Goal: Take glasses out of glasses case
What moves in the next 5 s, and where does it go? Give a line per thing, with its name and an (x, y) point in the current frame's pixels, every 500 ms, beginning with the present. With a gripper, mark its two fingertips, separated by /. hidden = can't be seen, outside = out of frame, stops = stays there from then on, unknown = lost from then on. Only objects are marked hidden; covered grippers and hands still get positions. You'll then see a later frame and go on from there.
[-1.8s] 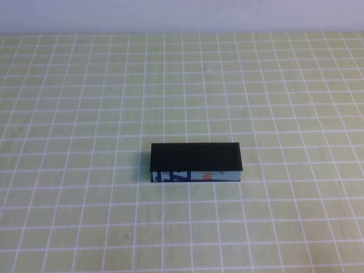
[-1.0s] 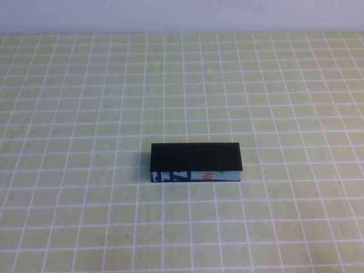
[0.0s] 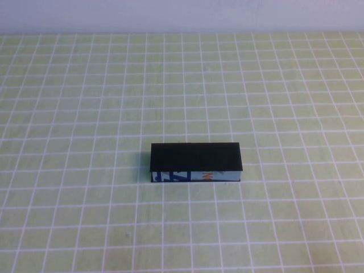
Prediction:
left gripper: outside outside outside (115, 118)/(114, 126) (160, 123)/(158, 130) (164, 134)/(161, 141) (161, 137)/(158, 143) stops
right gripper: outside outside outside outside outside outside outside (307, 182)/(307, 173) (253, 179)/(253, 171) (200, 175)/(199, 168) (198, 172)/(197, 165)

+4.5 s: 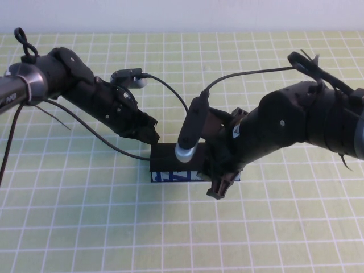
black glasses case with printed sides: (196, 162) (195, 161) (194, 161) (196, 159) (205, 152) stops
left gripper: (159, 137)/(156, 144) (159, 137)/(156, 143) (159, 136)/(156, 143) (158, 131)/(155, 138) (154, 111)/(151, 118) (160, 103)/(158, 110) (171, 118)/(168, 124) (173, 131)/(170, 137) stops
right gripper: (200, 175)/(199, 168) (198, 172)/(197, 165) (195, 169)/(195, 162) (195, 164)/(196, 157) (202, 152)/(204, 144) (203, 148)/(206, 141) (200, 157)/(202, 150) (199, 167)/(200, 158) (197, 173)/(198, 164) (194, 168)/(196, 159) (192, 162)/(194, 153)

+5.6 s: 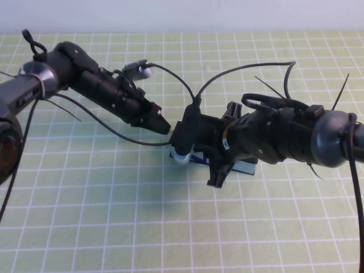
black glasses case with printed sides: (214, 148) (218, 149) (217, 150) (217, 151) (217, 151) (217, 153) (217, 154) (215, 138) (210, 135) (210, 140) (211, 141)
black-framed glasses: hidden (218, 154) (217, 154) (217, 154) (217, 154) (217, 155) (217, 156) (216, 150) stops
left gripper: (170, 127)/(167, 134) (158, 86)/(155, 94) (172, 124)/(170, 131) (183, 140)/(182, 146) (184, 136)/(182, 143) (184, 136)/(182, 143) (185, 138)/(183, 145) (186, 146)/(185, 152) (187, 151)/(186, 157) (188, 152)/(186, 158) (186, 149)/(185, 155)
right gripper: (194, 149)/(196, 140) (199, 148)/(202, 139) (202, 143)/(206, 135) (203, 142)/(206, 134) (203, 142)/(206, 134) (191, 164)/(189, 157) (196, 163)/(192, 156) (211, 129)/(208, 122) (205, 114)/(202, 108) (199, 115)/(196, 108) (200, 117)/(196, 110)

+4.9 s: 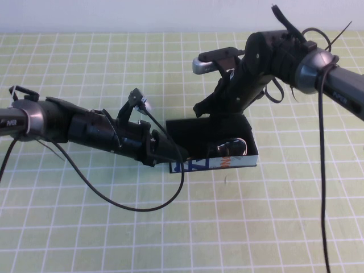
black glasses case with printed sides: (212, 143) (210, 135) (210, 135) (210, 134) (210, 134) (210, 134) (210, 134) (212, 133) stops
black-framed glasses: (214, 150) (214, 150) (214, 150) (214, 149) (214, 148) (214, 148) (214, 148) (215, 141) (234, 130) (270, 141) (291, 195)
left gripper: (188, 152)/(186, 159) (181, 135)/(180, 142) (176, 123)/(174, 130) (175, 122)/(173, 129) (173, 122)/(172, 129) (172, 121)/(171, 128) (172, 121)/(171, 128) (172, 122)/(171, 129) (168, 113)/(167, 120) (156, 94)/(153, 103) (141, 94)/(139, 103)
right gripper: (197, 116)/(194, 109) (208, 121)/(203, 115) (215, 156)/(211, 148) (215, 155)/(212, 144) (215, 154)/(214, 141) (216, 154)/(215, 137) (215, 152)/(214, 142) (215, 144)/(215, 138) (231, 131)/(229, 126) (260, 140)/(255, 133) (269, 181)/(266, 173)

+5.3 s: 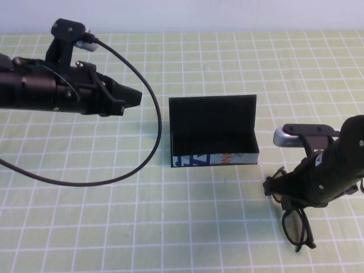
left gripper: (142, 94)/(140, 104) (126, 90)/(124, 100) (105, 98)/(105, 108) (52, 184)/(59, 193) (10, 225)/(18, 229) (10, 225)/(18, 229) (10, 225)/(18, 229) (10, 225)/(18, 229) (10, 225)/(18, 229) (8, 225)/(16, 228) outside
right gripper: (267, 192)/(264, 184) (305, 206)/(302, 195) (337, 218)/(335, 205) outside outside outside outside outside outside outside outside

